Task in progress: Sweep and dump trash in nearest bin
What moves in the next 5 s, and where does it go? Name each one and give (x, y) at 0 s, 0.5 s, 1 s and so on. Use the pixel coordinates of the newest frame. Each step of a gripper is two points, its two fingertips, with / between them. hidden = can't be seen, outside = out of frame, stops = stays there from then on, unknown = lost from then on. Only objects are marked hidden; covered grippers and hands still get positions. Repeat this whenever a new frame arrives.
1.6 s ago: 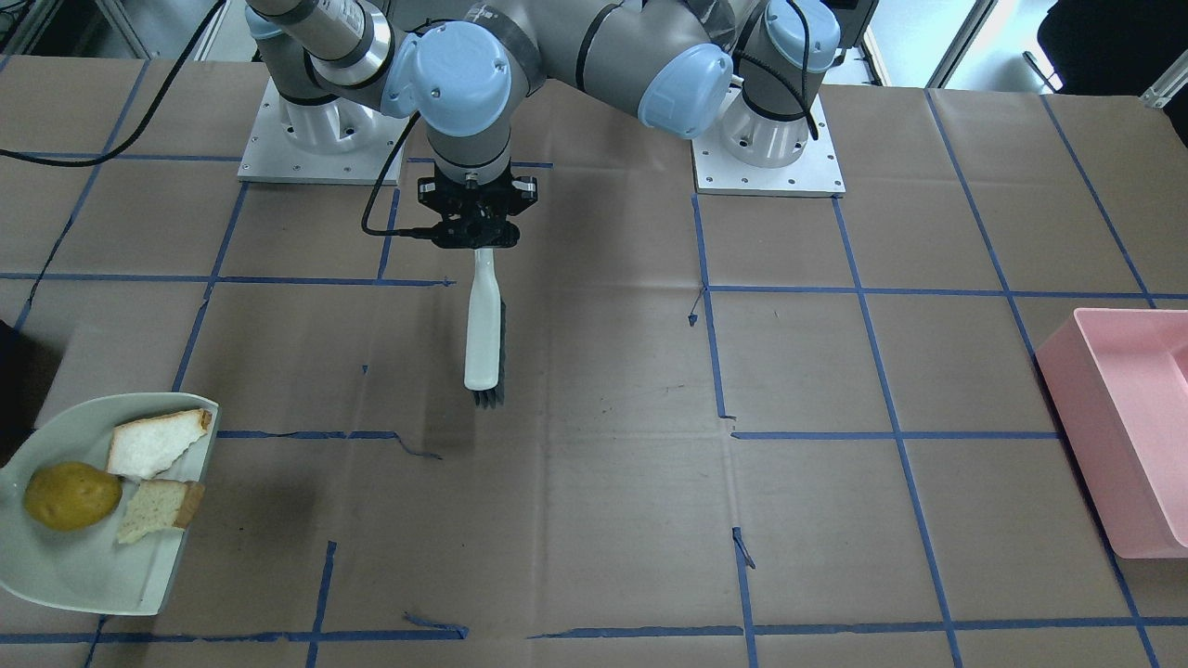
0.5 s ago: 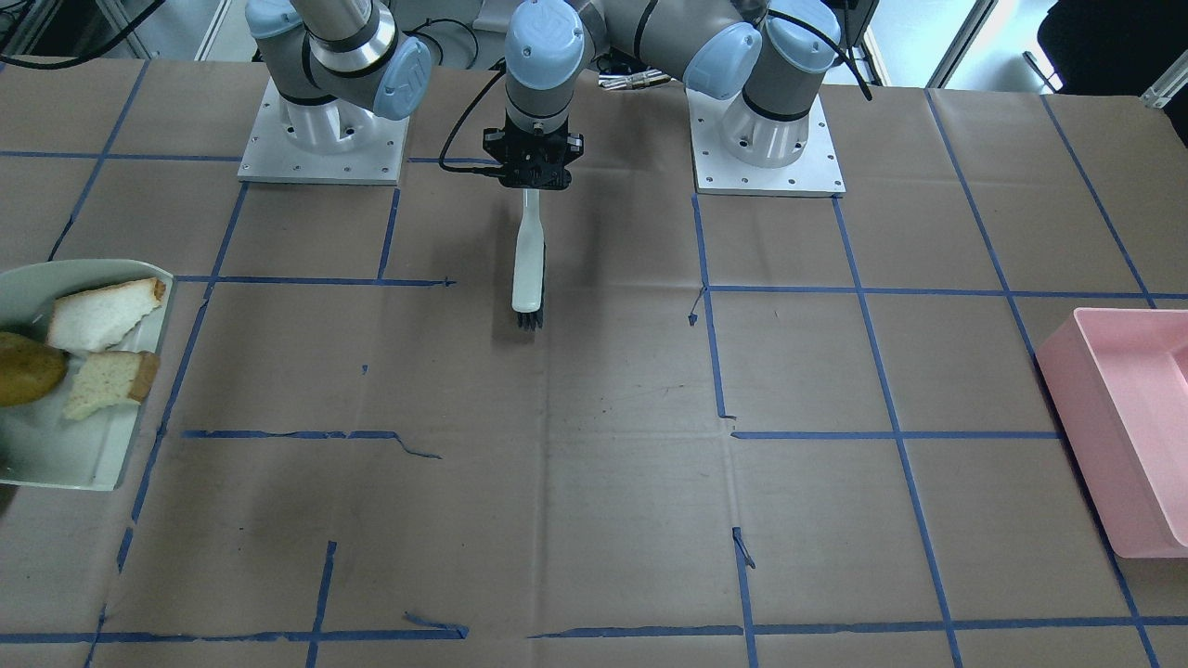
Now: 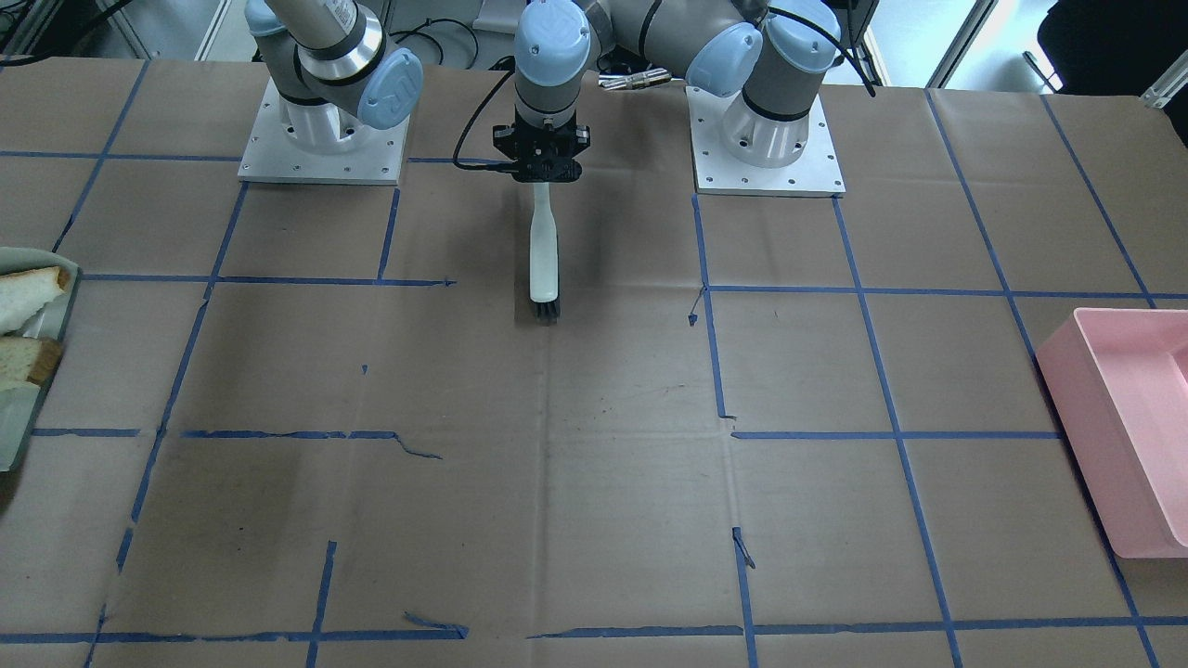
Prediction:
robot's left gripper: (547, 165)/(531, 165) (544, 164)/(527, 163) (546, 161)/(530, 161) (546, 164)/(530, 163) (548, 165)/(532, 165) (549, 166)/(533, 165) (552, 167)/(531, 166) (561, 168)/(521, 166) (574, 174)/(514, 167) (650, 175)/(583, 161) (752, 175)/(678, 160)

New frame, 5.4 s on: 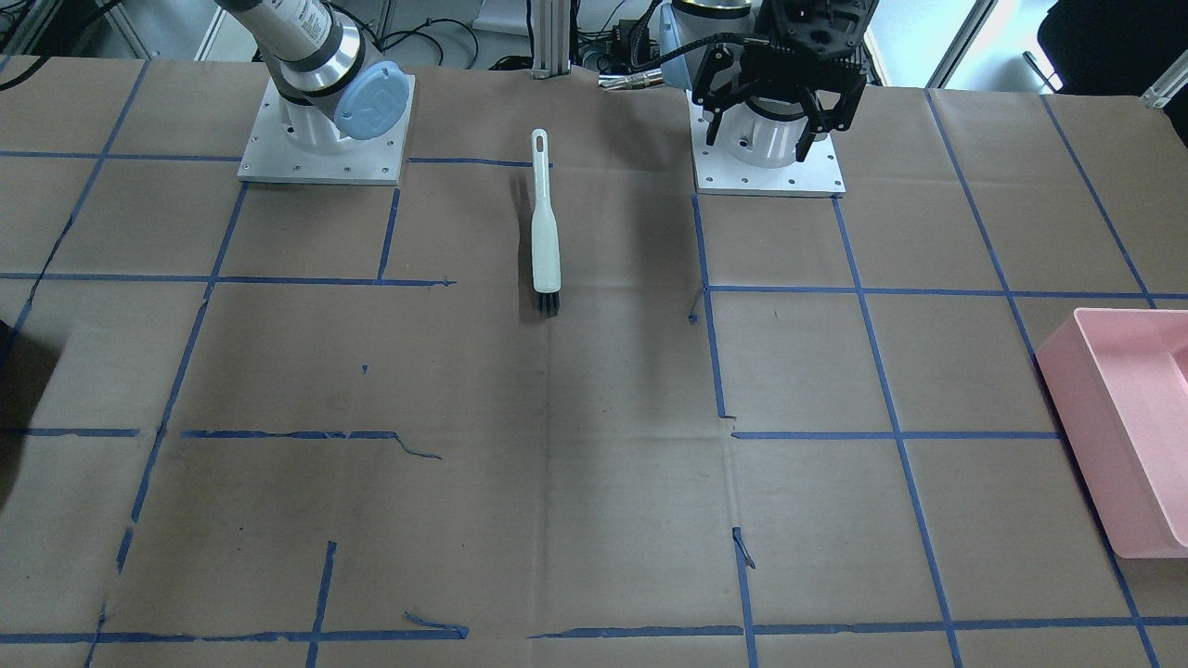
pale green dustpan: hidden hidden hidden hidden (11, 238) (47, 278) (105, 344) (279, 396) (429, 440) (517, 470) (548, 502)
robot's left gripper: (795, 158)/(714, 143) (844, 161)/(753, 153) (846, 209)/(754, 198) (842, 222)/(751, 211) stops
robot's right gripper: outside outside outside outside outside outside (80, 239)/(43, 251) (268, 287)/(236, 296) (425, 335)/(396, 342) (524, 375)/(498, 380) (545, 408)/(520, 410)

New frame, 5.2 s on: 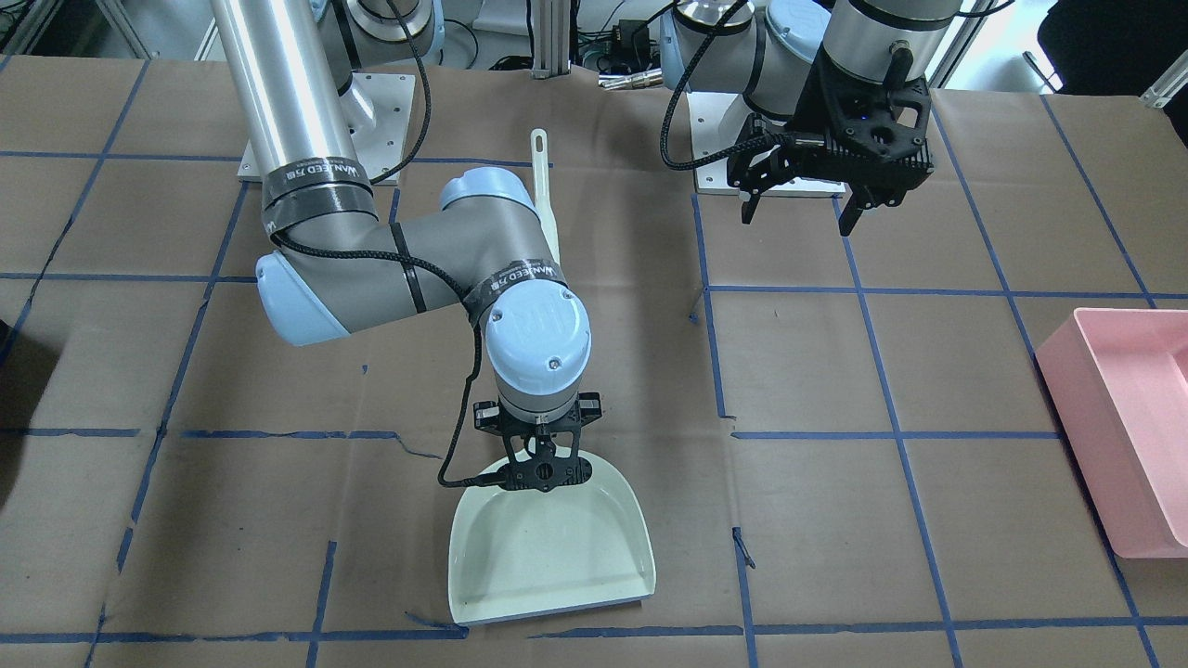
robot's right gripper: (549, 425)/(525, 427) (548, 431)/(524, 432) (549, 431)/(525, 432) (549, 436)/(524, 437) (552, 444)/(526, 444) (567, 454)/(509, 454) (565, 441)/(489, 441) (513, 397)/(431, 398) (430, 337)/(343, 337) (374, 274)/(285, 273) (334, 246)/(240, 242)

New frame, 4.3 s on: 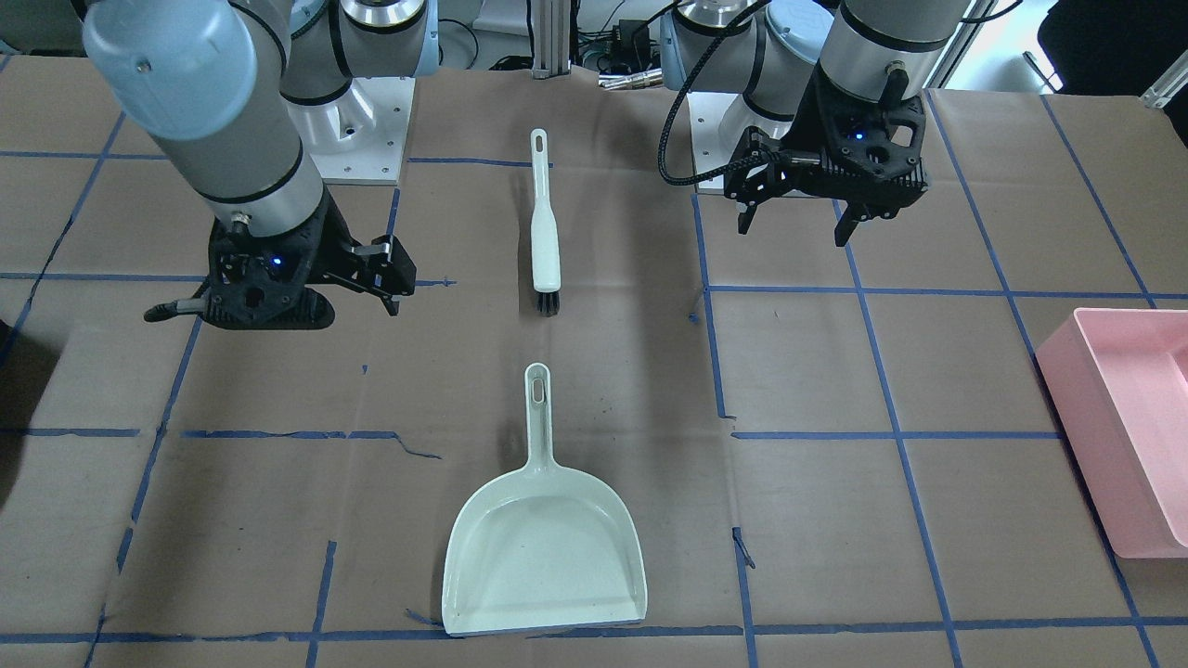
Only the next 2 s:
robot's right gripper: (393, 305)/(305, 305) (348, 254)/(255, 251) (331, 245)/(237, 242) stops

